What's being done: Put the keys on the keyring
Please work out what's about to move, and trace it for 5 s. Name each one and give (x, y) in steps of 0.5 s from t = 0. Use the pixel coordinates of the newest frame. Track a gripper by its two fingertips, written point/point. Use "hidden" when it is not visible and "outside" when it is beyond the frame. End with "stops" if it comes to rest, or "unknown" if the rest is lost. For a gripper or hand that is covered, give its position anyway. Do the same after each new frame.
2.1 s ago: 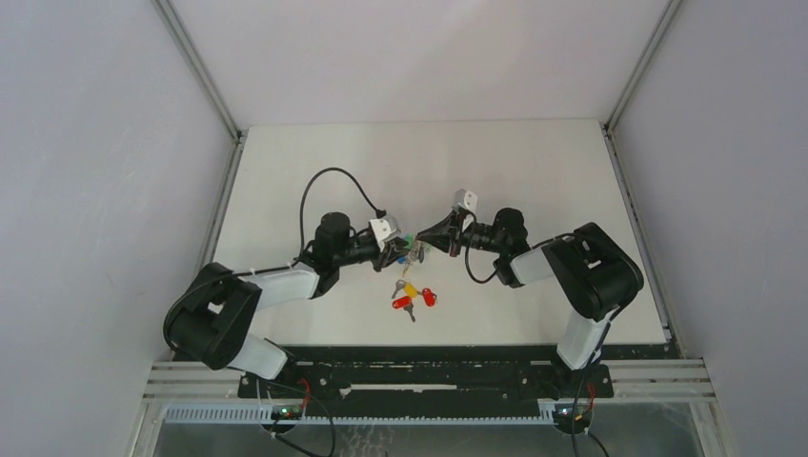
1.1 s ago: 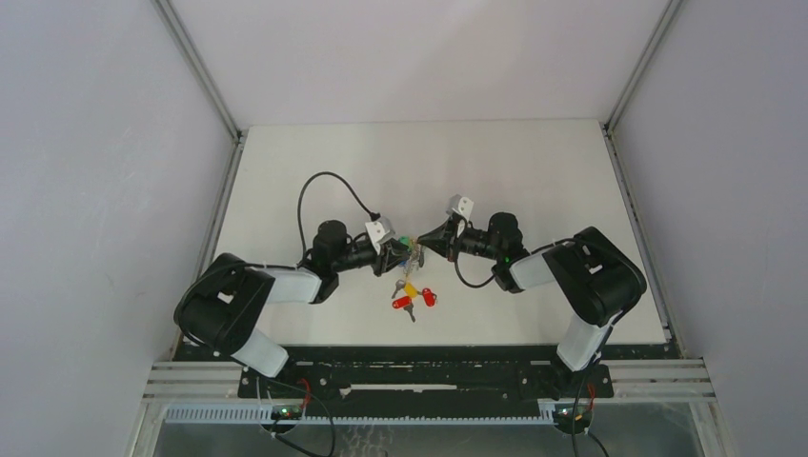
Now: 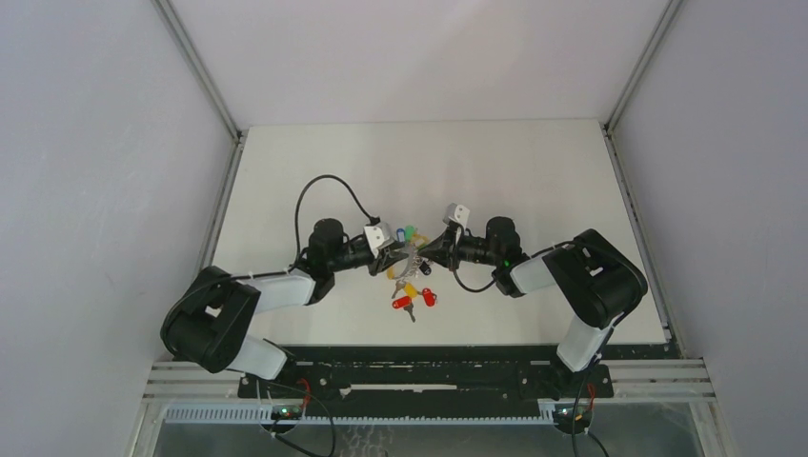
robot's right gripper: (418, 250)/(418, 250) (418, 250)/(418, 250) (417, 250)/(417, 249) (416, 250)/(417, 249) (420, 251)/(420, 251) (423, 258)/(425, 253) (421, 251)/(423, 247) (420, 252)/(421, 248) (415, 258)/(417, 252) (410, 265)/(414, 255) (419, 257)/(423, 246)

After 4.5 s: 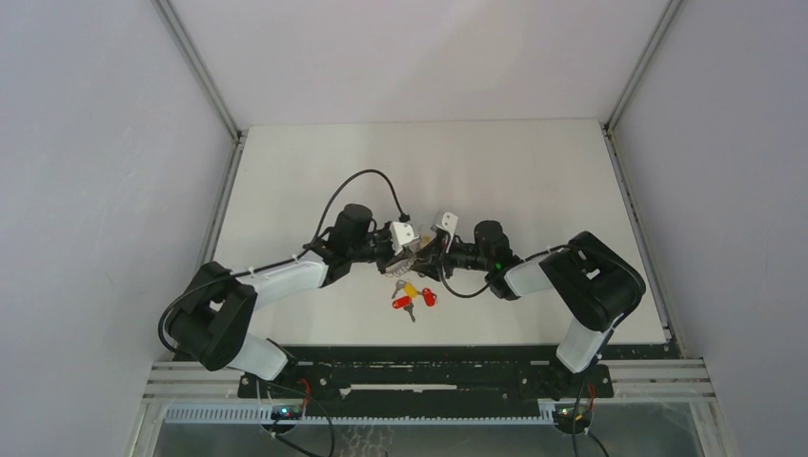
robot's left gripper: (413, 255)/(413, 255) (414, 255)/(414, 255) (414, 258)/(414, 258) (414, 259)/(414, 259) (415, 258)/(415, 258) (414, 259)/(414, 259) (412, 245)/(414, 255) (400, 239)/(404, 248) (404, 240)/(406, 249) (405, 243)/(407, 252) (406, 247)/(408, 253)

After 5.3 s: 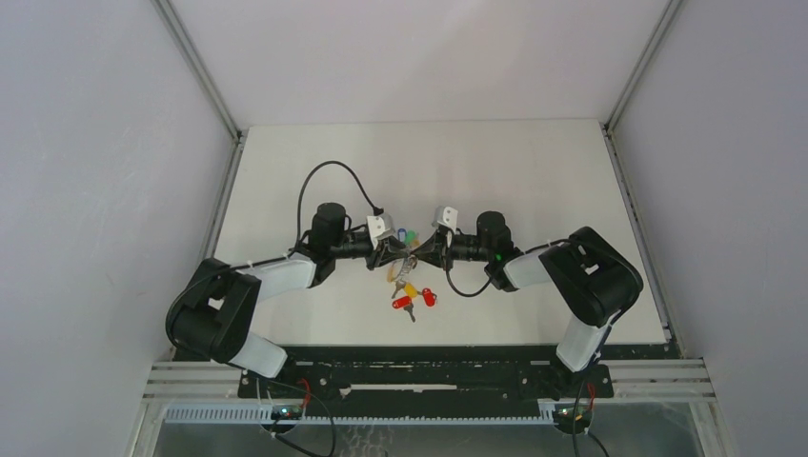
robot's left gripper: (406, 248)/(408, 254) (408, 251)/(409, 255) (409, 254)/(410, 257) (412, 257)/(413, 257) (412, 260)/(412, 260) (411, 259)/(411, 259) (411, 264)/(411, 264) (410, 263)/(410, 263) (410, 264)/(410, 264) (411, 265)/(411, 265) (410, 253)/(411, 259)

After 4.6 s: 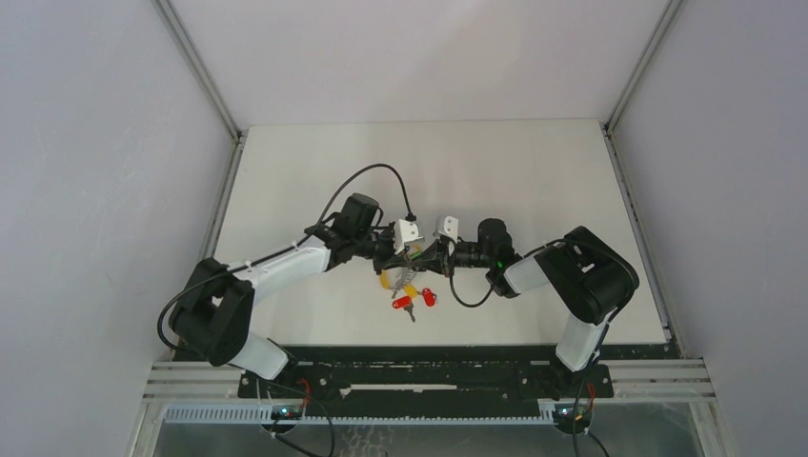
large keyring with tagged keys: (399, 266) (399, 266) (399, 265) (400, 265) (401, 265) (401, 263) (399, 258) (397, 254) (389, 246) (398, 259) (403, 260)
robot's left gripper: (410, 265)/(410, 265) (409, 252)/(411, 259) (409, 255)/(410, 259) (409, 258)/(410, 261) (410, 259)/(410, 261) (409, 258)/(409, 258) (406, 257)/(406, 257) (394, 236)/(394, 236) (392, 236)/(392, 236) (405, 254)/(405, 254) (411, 252)/(411, 252)
robot's right gripper: (410, 261)/(410, 260) (412, 259)/(412, 258) (411, 258)/(411, 258) (411, 258)/(411, 258) (411, 258)/(411, 257) (412, 253)/(412, 252) (422, 257)/(424, 249) (427, 263)/(431, 254) (436, 258)/(442, 250) (431, 230)/(435, 223) (417, 245)/(419, 238)

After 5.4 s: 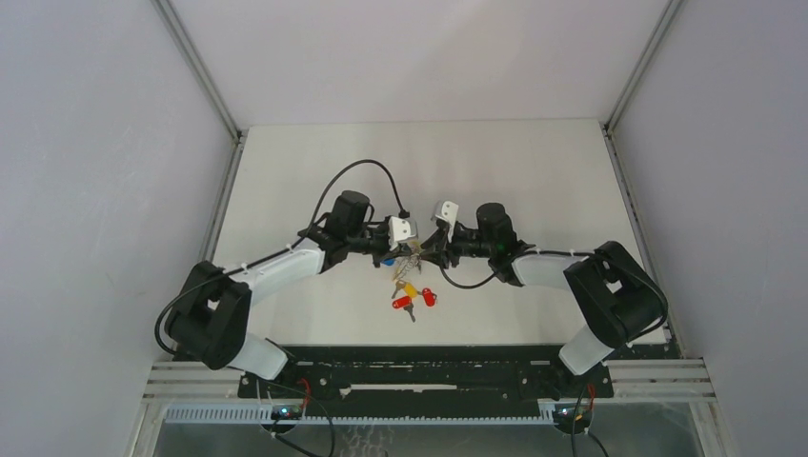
robot's left gripper: (412, 253)/(412, 253) (413, 253)/(413, 253) (413, 248)/(413, 248) (413, 243)/(413, 243) (413, 249)/(413, 249) (412, 246)/(412, 246) (412, 249)/(412, 249) (411, 250)/(411, 250) (411, 250)/(411, 250) (403, 235)/(405, 243) (405, 228)/(408, 237)
robot's right gripper: (417, 255)/(420, 247) (411, 258)/(414, 247) (417, 273)/(423, 259) (428, 273)/(435, 258) (426, 238)/(429, 228) (418, 242)/(419, 232) (415, 243)/(415, 236) (411, 246)/(411, 240) (410, 246)/(410, 245) (415, 238)/(415, 237) (411, 232)/(411, 231)

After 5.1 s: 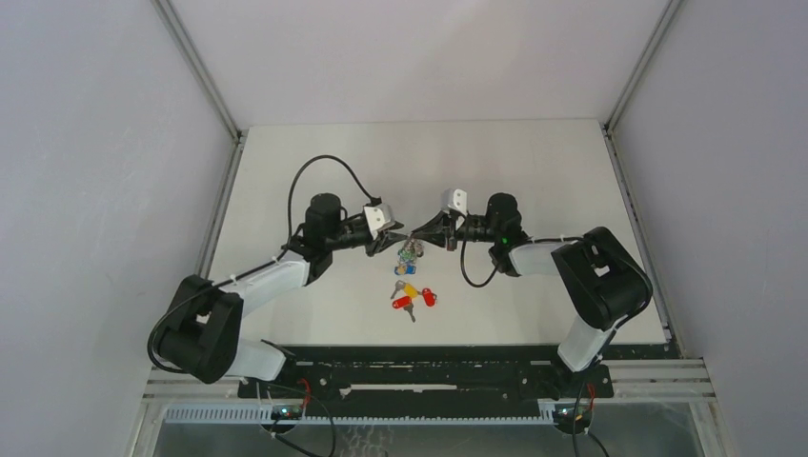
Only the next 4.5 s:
robot's left gripper: (405, 228)/(407, 236) (410, 238)/(412, 245) (413, 243)/(414, 246) (415, 245)/(415, 247) (416, 248)/(416, 250) (417, 247)/(418, 249) (417, 246)/(417, 247) stops

